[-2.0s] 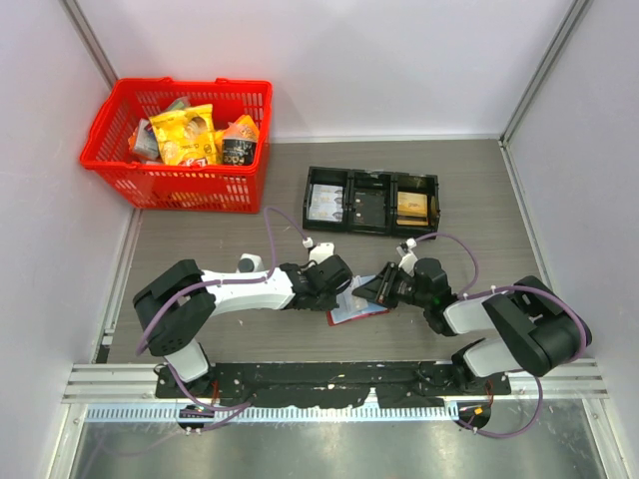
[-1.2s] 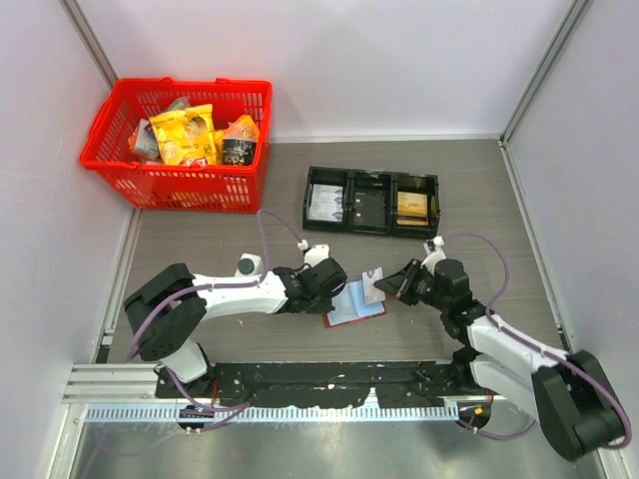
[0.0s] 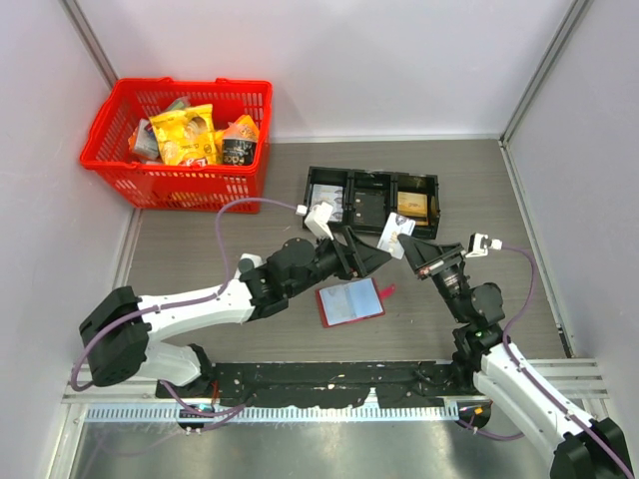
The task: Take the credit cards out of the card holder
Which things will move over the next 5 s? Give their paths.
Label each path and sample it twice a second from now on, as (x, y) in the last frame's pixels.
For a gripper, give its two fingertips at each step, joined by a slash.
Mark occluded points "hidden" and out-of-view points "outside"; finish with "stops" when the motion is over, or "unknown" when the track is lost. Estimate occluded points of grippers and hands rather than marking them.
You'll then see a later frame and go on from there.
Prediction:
white credit card: (395, 236) (397, 235) (397, 235) (380, 227) (345, 211) (332, 205) (326, 204) stops
robot's left gripper: (372, 255)/(389, 254) (384, 254)/(394, 254) (388, 250)/(393, 251) (386, 244)/(386, 244) (338, 219)/(338, 219) (315, 222)/(315, 222) (318, 215)/(318, 215) (315, 207)/(318, 213) (278, 160)/(308, 177) (217, 193)/(258, 195) (227, 213)/(265, 214)
robot's right gripper: (400, 235)/(400, 235) (402, 234)/(402, 234) (401, 234)/(401, 234) (400, 235)/(398, 237) (395, 250)/(401, 255) (393, 261)/(407, 264) (391, 265)/(406, 268) (383, 272)/(400, 274) (370, 278)/(388, 277) (330, 301)/(353, 290) (328, 311)/(348, 300)

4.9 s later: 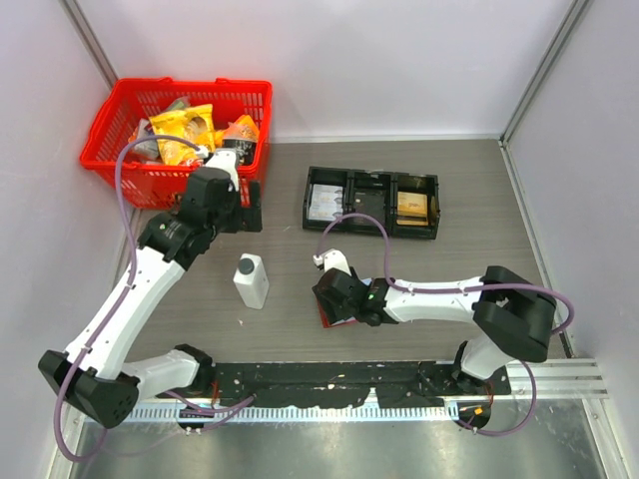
red card holder: (350, 302) (356, 297) (359, 293) (366, 296) (367, 296) stops
robot's left gripper: (220, 212)/(259, 213) (277, 238)/(312, 245) (303, 272)/(335, 274) (321, 280)/(347, 278) (335, 291)/(358, 289) (341, 294)/(360, 292) (349, 297)/(362, 295) (354, 297)/(365, 295) (368, 287)/(378, 286) (372, 290)/(375, 289) (365, 296)/(365, 296)
robot's right gripper: (329, 310)/(348, 299) (330, 309)/(349, 300) (342, 293)/(359, 291) (356, 284)/(375, 283) (377, 291)/(386, 292) (374, 289)/(382, 290) (374, 289)/(381, 289) (375, 288)/(382, 289) (375, 290)/(387, 292) (385, 282)/(402, 286) (382, 284)/(399, 286)

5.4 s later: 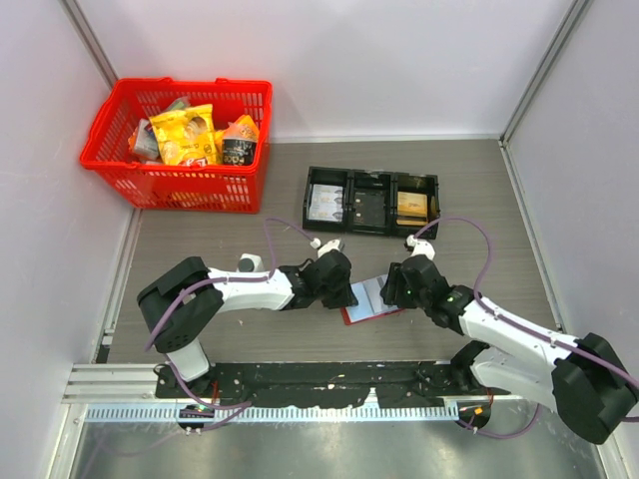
white credit card: (379, 294) (379, 294) (379, 294) (371, 295) (361, 298) (359, 300) (360, 300) (360, 300) (360, 300) (356, 299) (347, 297)
robot's left gripper: (356, 302)/(356, 302) (350, 305)/(350, 305) (350, 306)/(350, 306) (350, 306)/(350, 306) (340, 303)/(340, 303) (345, 297)/(345, 297) (347, 304)/(347, 304) (347, 305)/(347, 305) (347, 305)/(347, 305) (344, 303)/(344, 303) (335, 295)/(336, 295)
robot's right gripper: (382, 293)/(397, 293) (382, 289)/(393, 288) (386, 289)/(393, 289) (382, 282)/(382, 282) (355, 298)/(358, 298) (366, 287)/(375, 287) (364, 291)/(371, 293) stops

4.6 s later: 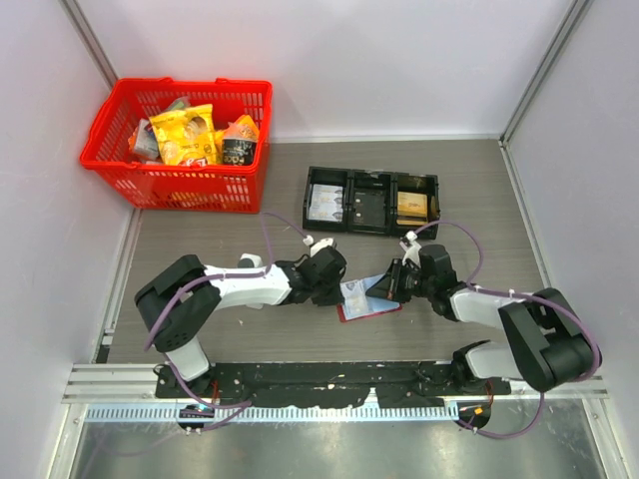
white credit card: (354, 298) (346, 297) (345, 296) (346, 295) (348, 294) (348, 294) (354, 294) (369, 294) (382, 269) (392, 249) (393, 242)
robot's left gripper: (341, 299)/(341, 299) (339, 292)/(340, 292) (336, 292)/(336, 292) (335, 293)/(335, 293) (337, 293)/(337, 293) (338, 293)/(338, 293) (341, 293)/(341, 293) (341, 293)/(341, 293) (334, 285)/(346, 283) (352, 273)/(369, 265) (380, 267)/(388, 261)
robot's right gripper: (368, 293)/(368, 293) (365, 287)/(369, 288) (354, 286)/(359, 287) (352, 289)/(357, 290) (352, 289)/(354, 290) (354, 290)/(355, 291) (360, 291)/(360, 291) (376, 291)/(376, 291) (392, 269)/(392, 269) (402, 251)/(402, 251) (404, 245)/(404, 245)

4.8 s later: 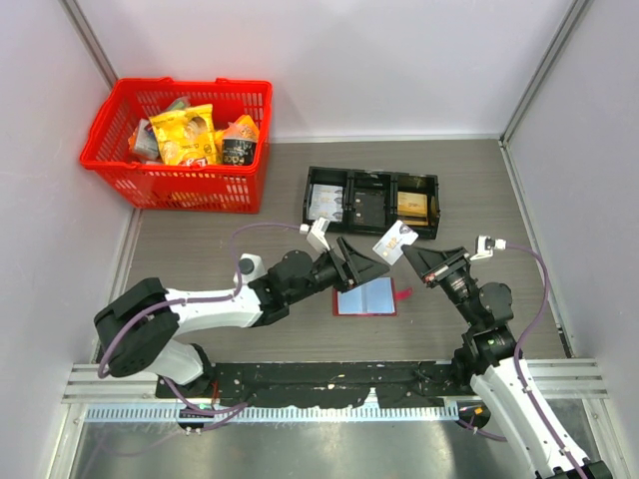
white credit card: (395, 242) (388, 241) (381, 240) (371, 238) (367, 234) (362, 231) (358, 228) (354, 225) (349, 221) (345, 218) (341, 215)
robot's left gripper: (376, 272)/(387, 265) (383, 254)/(388, 249) (388, 249)/(388, 249) (348, 236)/(348, 236) (317, 212)/(317, 212) (322, 207)/(322, 207) (319, 207)/(329, 211) (300, 177)/(327, 183) (288, 258)/(316, 261) (288, 277)/(315, 275) (296, 280)/(322, 278)
robot's right gripper: (404, 246)/(404, 246) (404, 246)/(404, 246) (404, 246)/(404, 247) (409, 247)/(415, 252) (402, 251)/(417, 255) (397, 257)/(415, 259) (395, 256)/(413, 258) (377, 273)/(396, 272) (346, 302)/(369, 295) (341, 303)/(362, 298) (356, 297)/(367, 296)

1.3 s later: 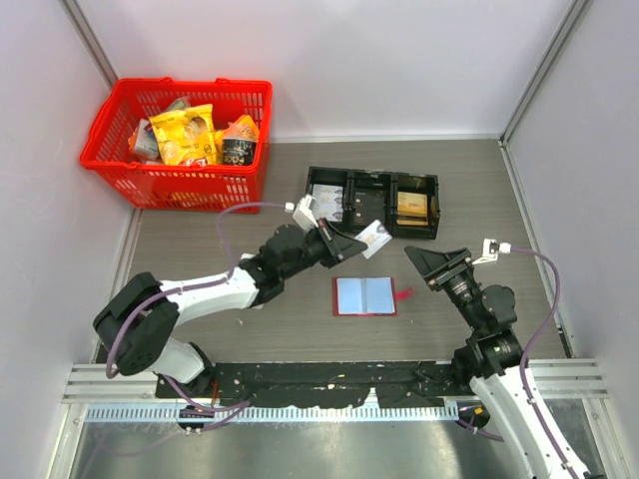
red card holder: (364, 296) (366, 296) (367, 295) (369, 295) (370, 295) (371, 294) (373, 294) (374, 293) stops
white credit card: (372, 238) (368, 235) (364, 232) (359, 229) (355, 226) (351, 222) (346, 219) (342, 216) (338, 213) (333, 209) (329, 206)
robot's left gripper: (365, 244)/(365, 244) (321, 214)/(321, 214) (320, 207)/(320, 207) (325, 210)/(326, 210) (304, 187)/(327, 193) (296, 231)/(324, 235) (286, 276)/(312, 274) (295, 280)/(321, 277) (297, 281)/(323, 279) (263, 246)/(296, 238) (150, 235)/(186, 221)
robot's right gripper: (407, 247)/(410, 252) (404, 248)/(418, 254) (398, 256)/(416, 257) (396, 256)/(414, 257) (391, 260)/(410, 261) (355, 300)/(376, 294) (339, 304)/(364, 297) (348, 299)/(359, 297) (368, 286)/(382, 287) (398, 271)/(424, 277) (464, 232)/(495, 246)

